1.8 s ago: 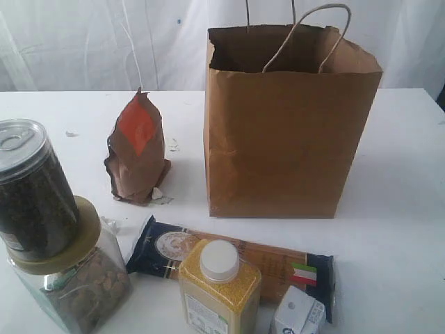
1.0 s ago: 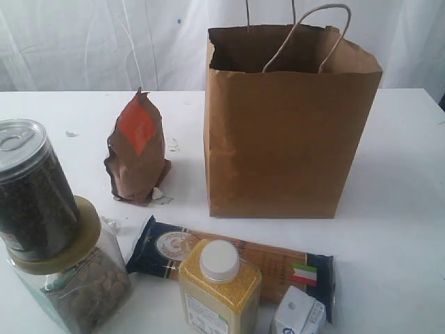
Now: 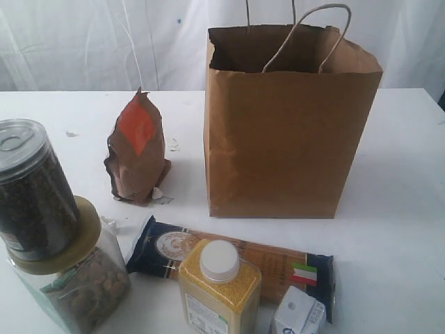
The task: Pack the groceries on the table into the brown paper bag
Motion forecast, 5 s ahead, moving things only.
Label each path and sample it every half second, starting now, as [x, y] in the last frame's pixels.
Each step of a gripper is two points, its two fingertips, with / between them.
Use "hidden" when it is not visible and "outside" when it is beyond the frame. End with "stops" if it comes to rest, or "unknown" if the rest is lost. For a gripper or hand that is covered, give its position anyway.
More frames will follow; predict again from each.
clear can of dark grains with silver lid: [32, 191] [32, 191] [32, 191] [32, 191] [32, 191] [29, 188] [31, 168] [43, 108] [195, 3] [262, 8] [270, 6]
robot's left gripper: outside outside outside/[8, 14] outside/[5, 30] outside/[38, 113] outside/[30, 133] outside/[31, 115] outside/[30, 41] outside outside outside

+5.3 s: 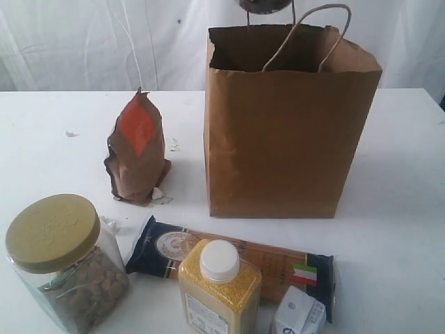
clear can of dark grains with silver lid: [266, 4] [260, 9] [268, 33] [275, 51] [270, 63] [272, 61] hidden hidden hidden hidden hidden
large brown paper bag with handles: [286, 120] [286, 120] [286, 120] [288, 122] [292, 120] [294, 117] [301, 116] [309, 115] stops
robot's left gripper: outside outside outside outside/[293, 19] outside/[289, 30] outside/[290, 19] [240, 1]/[298, 45] outside outside outside outside

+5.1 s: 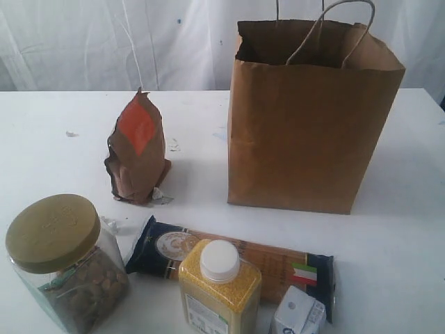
robot's right gripper: outside outside outside outside outside outside outside outside [333, 293]/[333, 293] [294, 230]/[294, 230] [234, 109]/[234, 109]

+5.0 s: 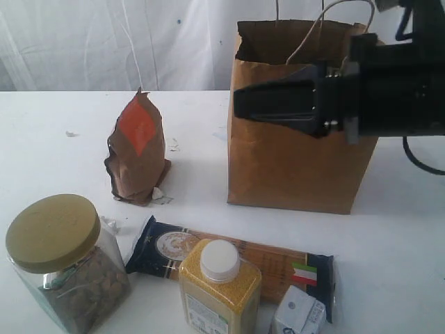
yellow grain bottle with white cap: [220, 292] [220, 292] [220, 292] [220, 292] [220, 293] [249, 234] [292, 144] hidden hidden [393, 13] [377, 29]
robot's right gripper: [234, 109]/[234, 109] [277, 216]/[277, 216] [221, 249]/[255, 199] [177, 292]/[210, 235] [197, 314]/[218, 270] [210, 307]/[230, 262] outside outside outside outside outside

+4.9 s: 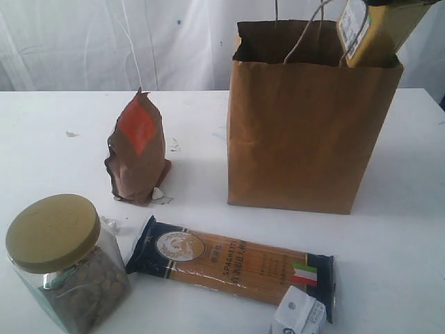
large brown paper bag with handles: [309, 115] [302, 115] [306, 115] [306, 116] [302, 115] [299, 113] stops
yellow grain bottle with white cap: [383, 24] [353, 46] [366, 63] [369, 69] hidden hidden hidden hidden hidden hidden hidden
robot's right gripper: outside [327, 22]/[368, 13] [339, 46]/[380, 34] [343, 51]/[384, 39] [336, 42]/[390, 26] [345, 55]/[401, 38] [386, 33]/outside [423, 105]/outside [431, 209]/outside [400, 297]/outside [384, 332]/[435, 307]

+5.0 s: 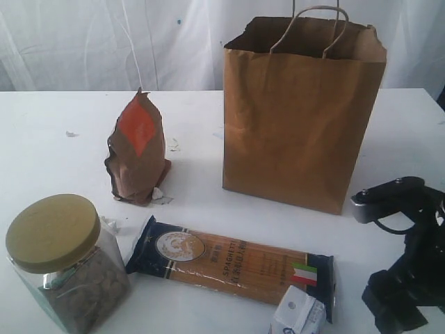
robot's right gripper: [384, 332]/[435, 307] [316, 331]/[351, 310] outside/[307, 297] [283, 332]/[301, 282] outside/[303, 300] outside/[305, 307] outside/[312, 321] [289, 298]/[317, 268] [327, 118]/[368, 95] outside outside

